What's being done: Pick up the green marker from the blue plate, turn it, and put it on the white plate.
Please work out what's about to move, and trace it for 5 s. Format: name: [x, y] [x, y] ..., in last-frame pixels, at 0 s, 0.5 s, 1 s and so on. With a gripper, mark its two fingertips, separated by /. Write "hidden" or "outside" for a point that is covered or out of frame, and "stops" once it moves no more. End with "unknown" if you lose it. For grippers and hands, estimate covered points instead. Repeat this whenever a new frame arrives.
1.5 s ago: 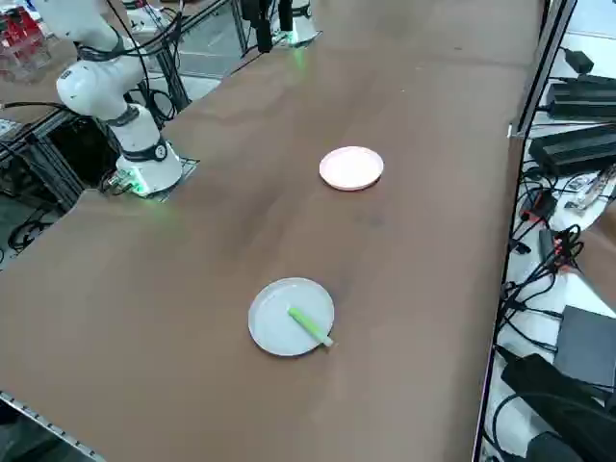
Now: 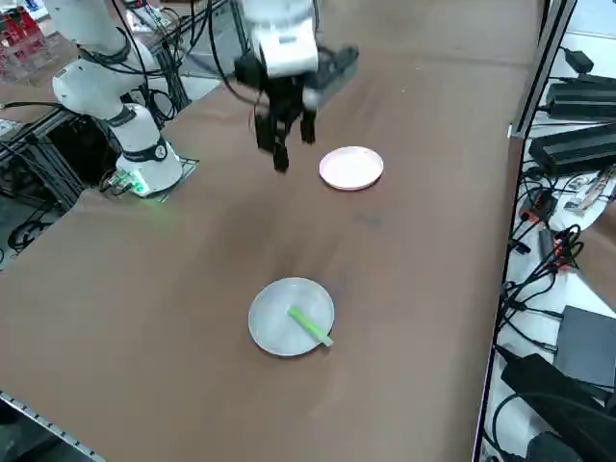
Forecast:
green marker: [311, 326] [311, 326] [311, 326] [311, 326] [312, 327] [313, 327] [323, 287] [335, 234] [349, 186] [363, 162] [362, 157]
black robot gripper: [281, 170]/[308, 142] [291, 249]/[314, 218] [296, 300]/[317, 269] [297, 323]/[317, 296] [300, 330]/[316, 309] [303, 333]/[313, 319] [312, 293]/[321, 281] [322, 238]/[333, 227] [335, 189]/[347, 180] [352, 162]/[365, 159] [354, 158]/[366, 157]

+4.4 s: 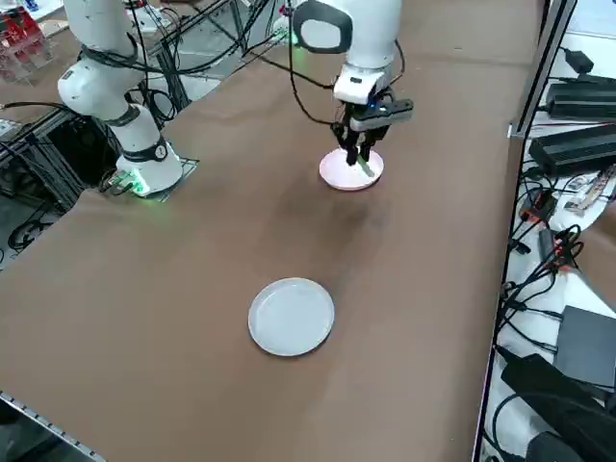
green marker: [363, 164] [362, 158] [362, 153] [358, 155] [354, 159] [349, 164] stops
black robot gripper: [351, 164]/[365, 160] [353, 159]/[366, 158] [356, 154]/[367, 155] [353, 156]/[364, 158] [349, 159]/[360, 162] [345, 163]/[355, 166] [340, 156]/[363, 161] [337, 150]/[366, 152] [335, 143]/[366, 137] [333, 136]/[365, 123] [312, 114]/[343, 98]

